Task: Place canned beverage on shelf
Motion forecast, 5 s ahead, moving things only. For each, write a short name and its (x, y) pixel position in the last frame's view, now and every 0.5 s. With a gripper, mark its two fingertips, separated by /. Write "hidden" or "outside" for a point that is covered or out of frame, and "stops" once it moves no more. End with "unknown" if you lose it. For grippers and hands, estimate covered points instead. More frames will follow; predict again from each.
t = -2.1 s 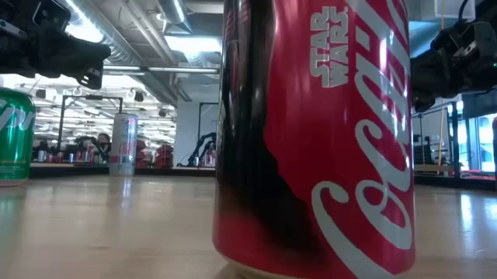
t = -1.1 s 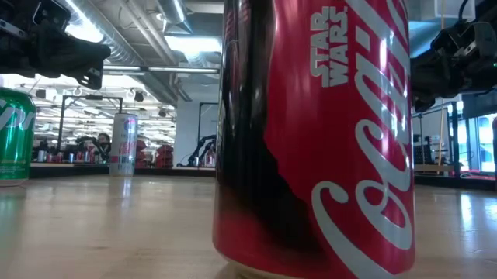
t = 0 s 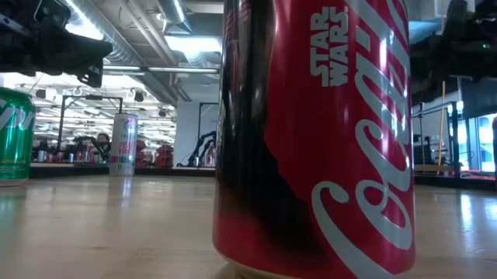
robot's left gripper: (109, 48)/(109, 48) (120, 10)/(120, 10) outside outside outside outside (264, 58)/(271, 38) (264, 95)/(273, 82) (259, 104)/(267, 92) (265, 109)/(273, 98) (274, 93)/(284, 76)
robot's right gripper: (387, 55)/(386, 57) (390, 60)/(390, 63) (386, 66)/(386, 69) (384, 70)/(384, 72) (386, 56)/(385, 59) (389, 43)/(388, 47) (390, 42)/(389, 46) (389, 44)/(388, 47) stops

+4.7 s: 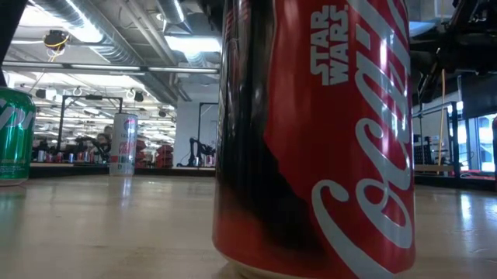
robot's left gripper: (277, 93)/(285, 79) (268, 97)/(281, 78) (266, 106)/(280, 90) (265, 134)/(280, 121) (272, 104)/(288, 90) (294, 32)/(313, 9) (293, 27)/(312, 8) (281, 75)/(300, 66) (284, 109)/(304, 103) (281, 115)/(301, 111) (282, 114)/(303, 109)
robot's right gripper: (389, 46)/(388, 49) (388, 48)/(387, 52) (387, 52)/(387, 56) (387, 56)/(386, 59) (387, 56)/(386, 59) (387, 57)/(386, 60) (386, 67)/(385, 70) (385, 76)/(385, 79) (386, 78)/(385, 81) stops

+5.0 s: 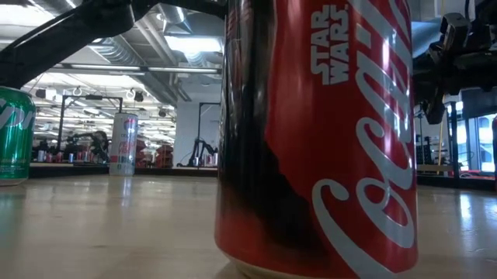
robot's left gripper: (282, 114)/(303, 109) (281, 115)/(302, 111) (277, 123)/(302, 120) (275, 94)/(300, 87) (266, 56)/(280, 43) (213, 60)/(221, 42) (189, 49)/(194, 27) (190, 48)/(195, 27) (163, 48)/(163, 21) (55, 61)/(70, 41) (1, 74)/(38, 67)
robot's right gripper: (386, 80)/(386, 83) (386, 80)/(386, 83) (386, 82)/(386, 85) (386, 82)/(386, 85) (372, 87)/(372, 90) (330, 102)/(332, 103) (295, 132)/(297, 133) (286, 139)/(288, 139) (287, 106)/(288, 106) (286, 97)/(287, 98) (285, 97)/(286, 97)

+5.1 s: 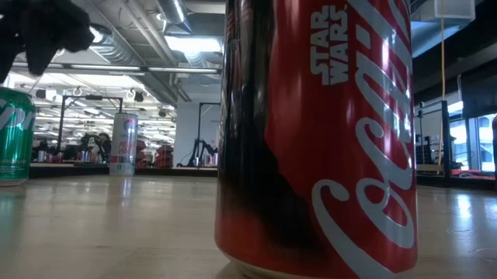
green Sprite can: (6, 137) (7, 137) (49, 110) (178, 100) hidden hidden hidden hidden hidden hidden hidden
robot's left gripper: outside/(32, 77) outside/(20, 112) (48, 92)/(53, 80) (179, 86)/(179, 73) (247, 122)/(253, 113) (254, 114)/(261, 99) (243, 30)/(243, 1) (159, 33)/outside (125, 48)/(109, 9) (127, 48)/(112, 11) (129, 48)/(114, 12)
robot's right gripper: (285, 97)/(286, 98) (288, 100)/(288, 101) (314, 102)/(314, 104) (335, 96)/(334, 98) (343, 105)/(343, 106) (341, 102)/(340, 105) (310, 36)/(299, 60) (256, 62)/(255, 82) (248, 110)/(254, 124) (249, 90)/(256, 99) (273, 86)/(283, 93)

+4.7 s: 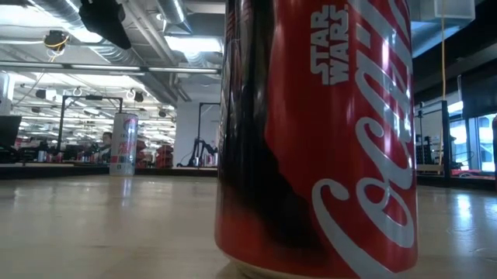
red Coca-Cola can: hidden hidden hidden hidden hidden hidden hidden hidden hidden (492, 140) (456, 142)
robot's left gripper: (127, 48)/(112, 11) (129, 48)/(115, 12) (130, 48)/(117, 13) (131, 48)/(117, 13) (131, 48)/(117, 13) (132, 47)/(118, 12) (134, 45)/(120, 8) stops
robot's right gripper: (263, 71)/(270, 81) (270, 97)/(281, 104) (264, 113)/(276, 118) (261, 113)/(275, 117) (274, 92)/(288, 101) (388, 57)/(397, 73) (463, 71)/(475, 79) outside outside outside (453, 120)/(476, 123)

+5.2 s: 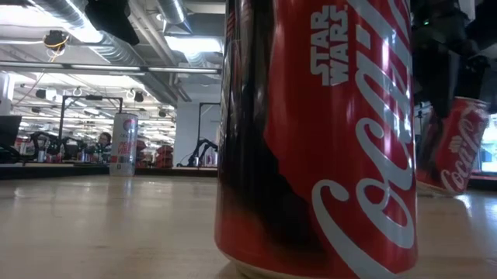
red Coca-Cola can: (450, 146) (429, 150) (429, 150) (429, 150) (422, 144) (395, 120) hidden hidden hidden hidden hidden
robot's right gripper: (441, 123)/(467, 126) (410, 110)/(434, 118) (435, 86)/(419, 98) (436, 111)/(407, 117) (436, 130)/(411, 131) (371, 79)/(372, 85) (319, 98)/(328, 99) (304, 120)/(313, 120) (299, 120)/(308, 121) (297, 121)/(308, 121) (302, 101)/(311, 104)

